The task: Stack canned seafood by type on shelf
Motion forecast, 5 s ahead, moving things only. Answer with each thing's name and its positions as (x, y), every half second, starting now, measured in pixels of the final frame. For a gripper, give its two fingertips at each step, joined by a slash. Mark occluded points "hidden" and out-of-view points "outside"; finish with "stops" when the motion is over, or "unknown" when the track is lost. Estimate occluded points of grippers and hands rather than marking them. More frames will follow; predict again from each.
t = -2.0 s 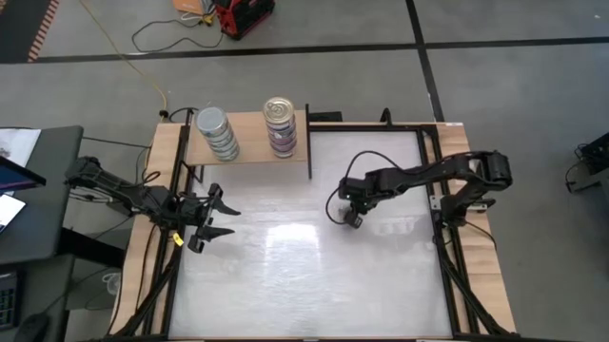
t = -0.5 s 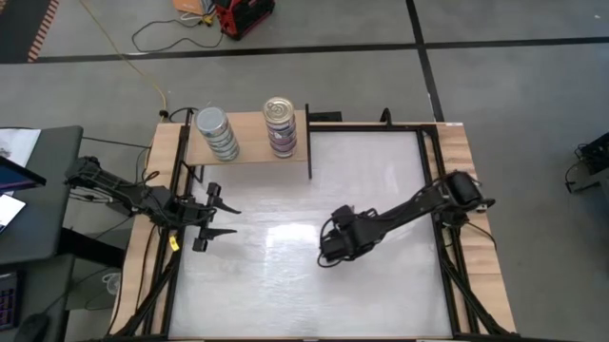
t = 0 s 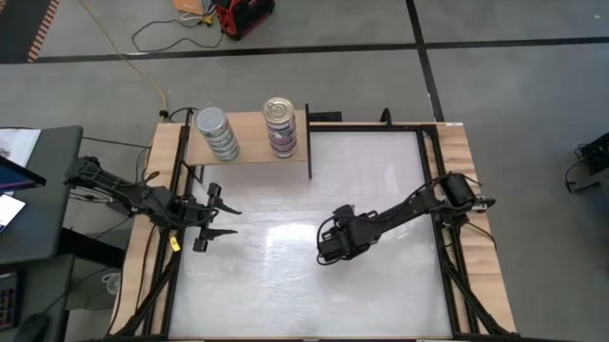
silver pull-tab seafood can: hidden hidden (329, 157) (326, 132) (306, 115) (283, 110) (279, 104) stops
robot's left gripper: (241, 215)/(238, 231) (242, 216)/(238, 232) (242, 210)/(240, 226) (236, 215)/(231, 232) (236, 199)/(234, 216) stops
robot's right gripper: (340, 226)/(357, 219) (349, 218)/(359, 211) (339, 183)/(345, 173) (335, 139)/(337, 130) (314, 122)/(313, 109) (300, 116)/(295, 104) (292, 111)/(285, 100) (298, 101)/(291, 90) (296, 110)/(288, 100) (297, 113)/(286, 98) (294, 110)/(282, 95)

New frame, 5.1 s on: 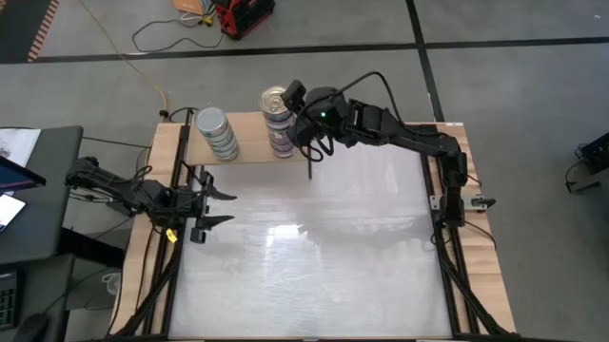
robot's left gripper: (236, 200)/(235, 216) (233, 199)/(231, 215) (228, 205)/(224, 222) (220, 211)/(214, 228) (217, 220)/(210, 236) (214, 224)/(207, 240) (218, 223)/(211, 239) (229, 227)/(223, 242) (233, 226)/(228, 240) stops
robot's right gripper: (294, 108)/(282, 94) (301, 108)/(293, 91) (321, 145)/(324, 120) (342, 173)/(348, 149) (350, 191)/(356, 169) (354, 197)/(357, 178) (360, 201)/(362, 183) (366, 202)/(367, 184) (360, 204)/(362, 188) (360, 211)/(362, 197) (360, 213)/(362, 199)

